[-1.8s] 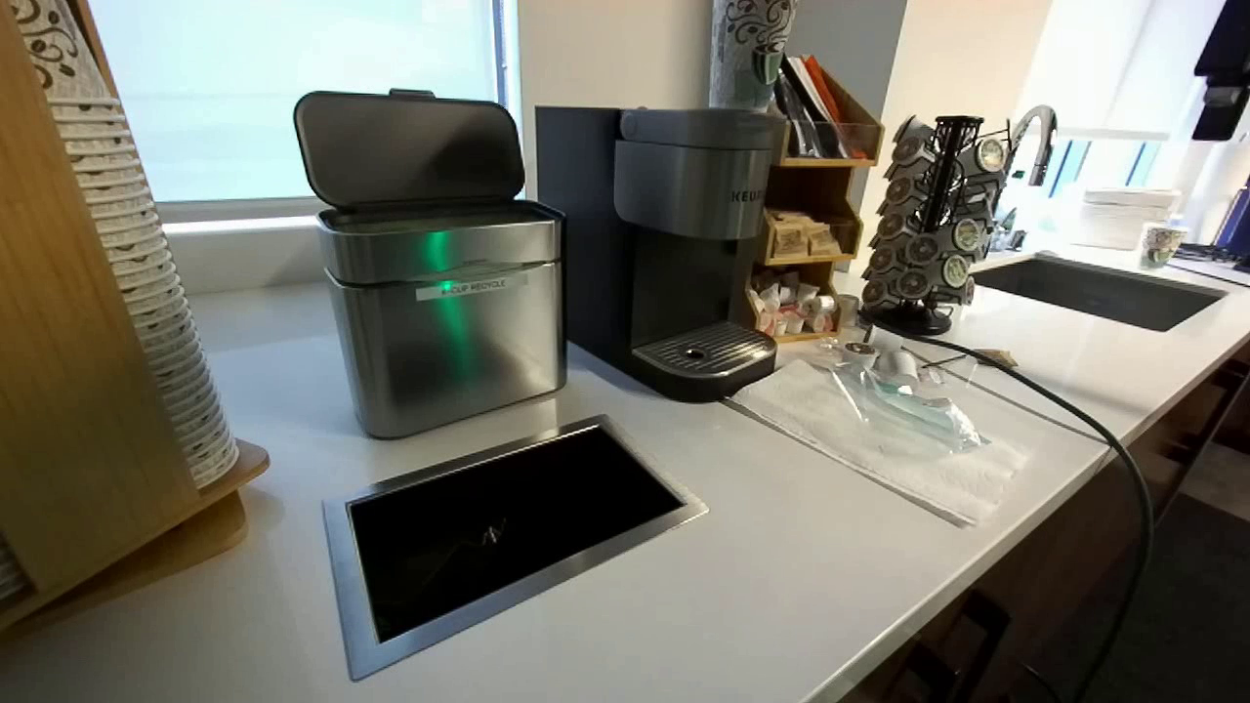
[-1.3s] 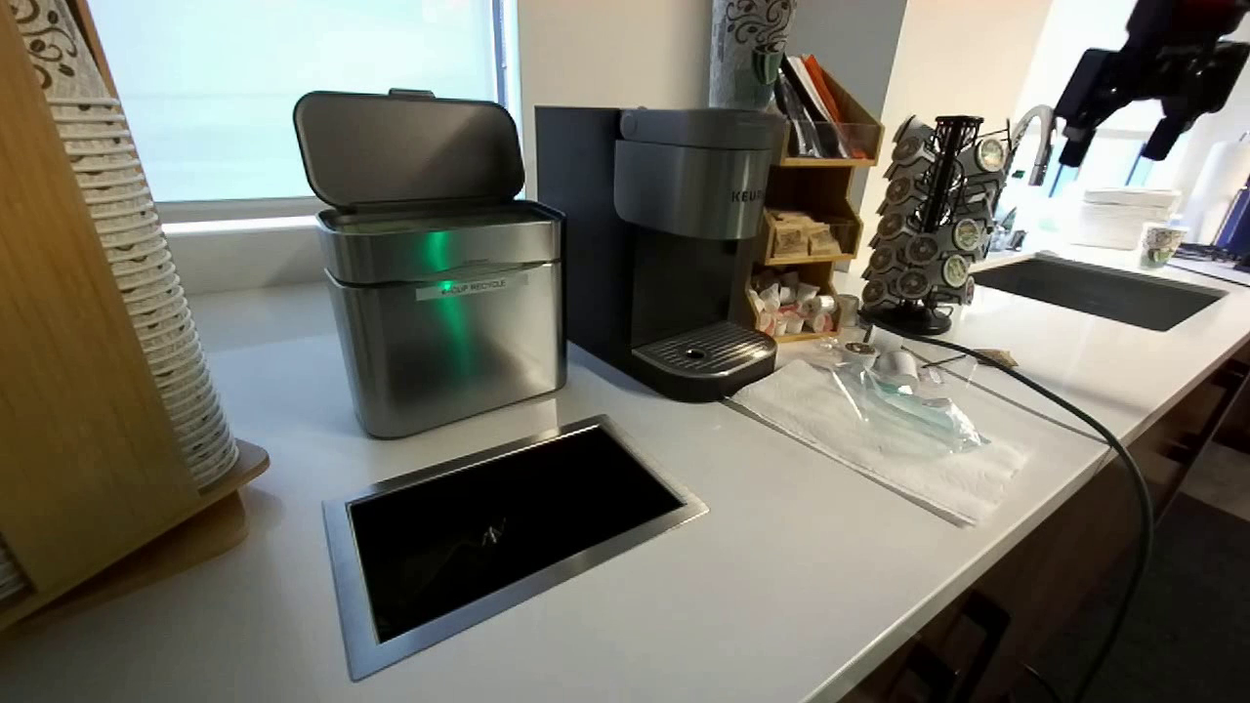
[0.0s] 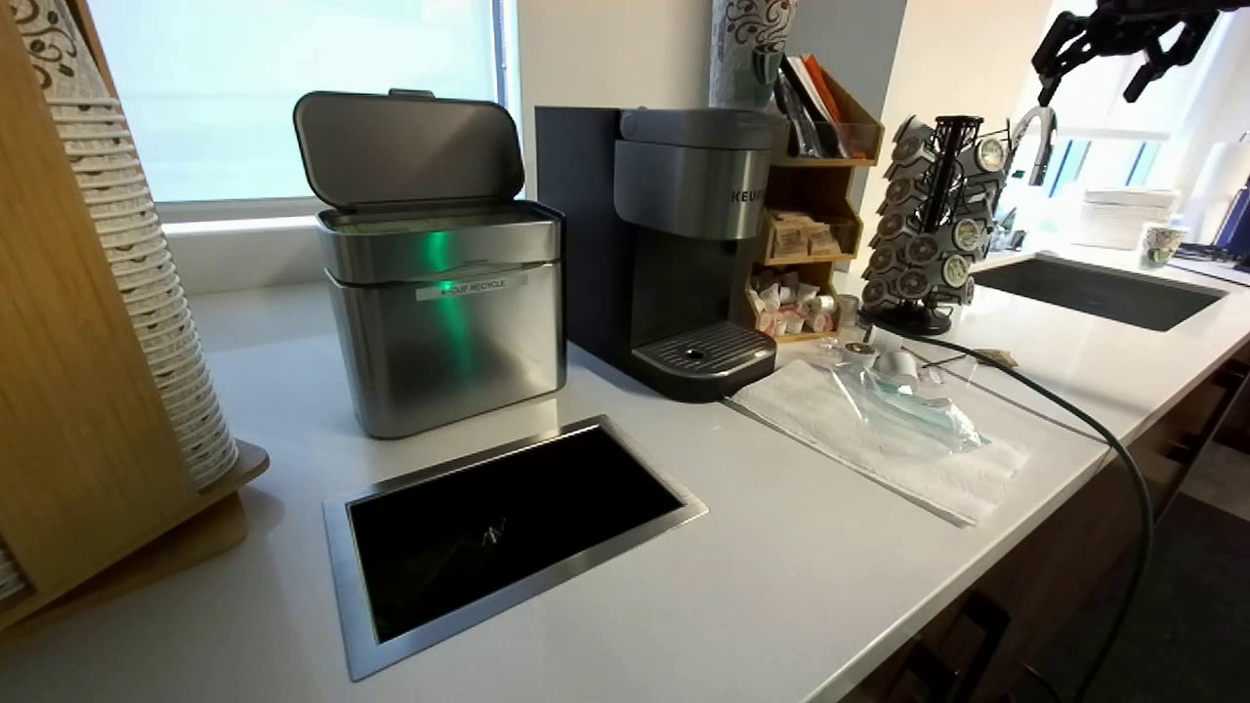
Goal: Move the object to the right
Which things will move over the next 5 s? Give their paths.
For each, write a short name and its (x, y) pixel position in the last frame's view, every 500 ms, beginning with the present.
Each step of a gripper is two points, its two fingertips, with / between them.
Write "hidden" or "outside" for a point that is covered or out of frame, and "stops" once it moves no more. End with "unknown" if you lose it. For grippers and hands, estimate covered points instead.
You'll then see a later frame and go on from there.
gripper: (1124, 100)/(1044, 104) (1087, 83)/(1014, 76) (1046, 81)/(983, 67) (1023, 88)/(962, 75) (981, 100)/(925, 91) (989, 106)/(931, 101) (997, 116)/(939, 114) (988, 125)/(931, 124) (979, 125)/(933, 124) (976, 124)/(931, 123) (967, 121)/(924, 120)

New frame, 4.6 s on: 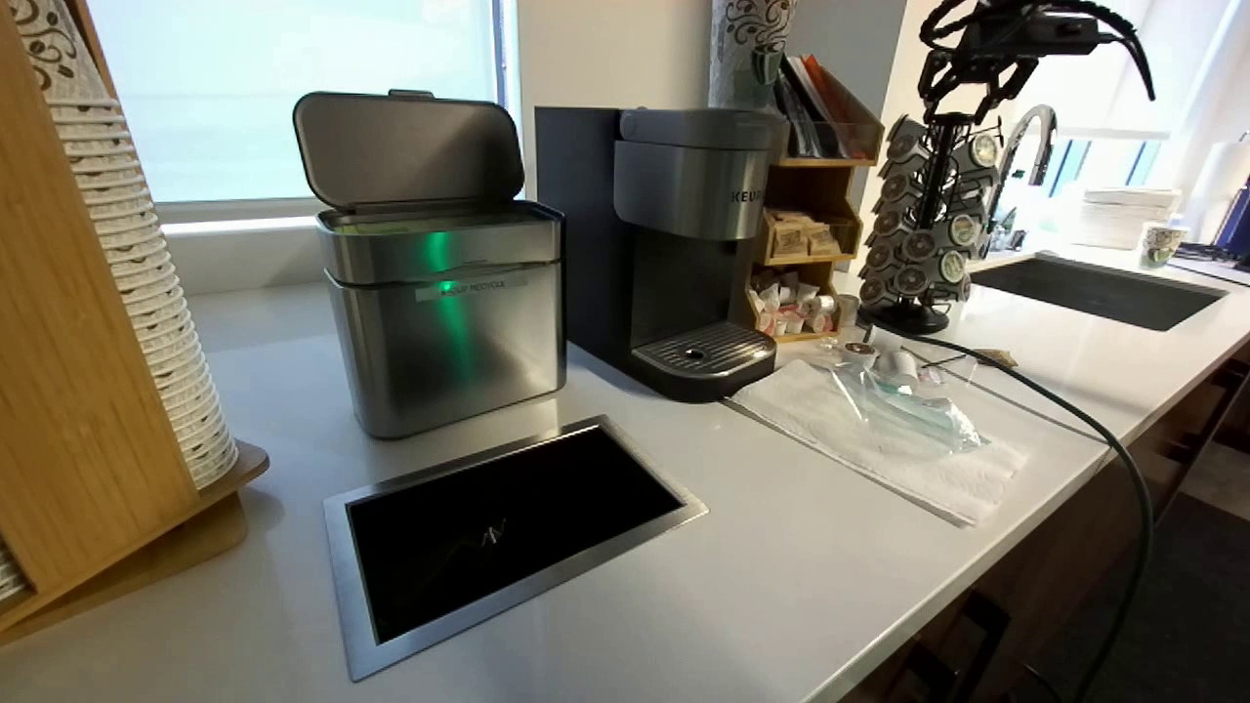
black coffee pod carousel: (930, 223) (926, 219) (926, 217) (928, 214) (967, 204) (1006, 193) (1034, 201) (1035, 210) (1031, 218) (1027, 227) (1025, 230)
gripper: (973, 123)/(928, 122) (968, 121)/(924, 120) (970, 118)/(927, 117) (975, 123)/(933, 121) (1015, 95)/(968, 94) (1071, 80)/(1019, 80) (1097, 92)/(1041, 92) (1111, 99)/(1053, 97) (1102, 119)/(1046, 115) (1126, 71)/(1055, 67) (1119, 25)/(1044, 17)

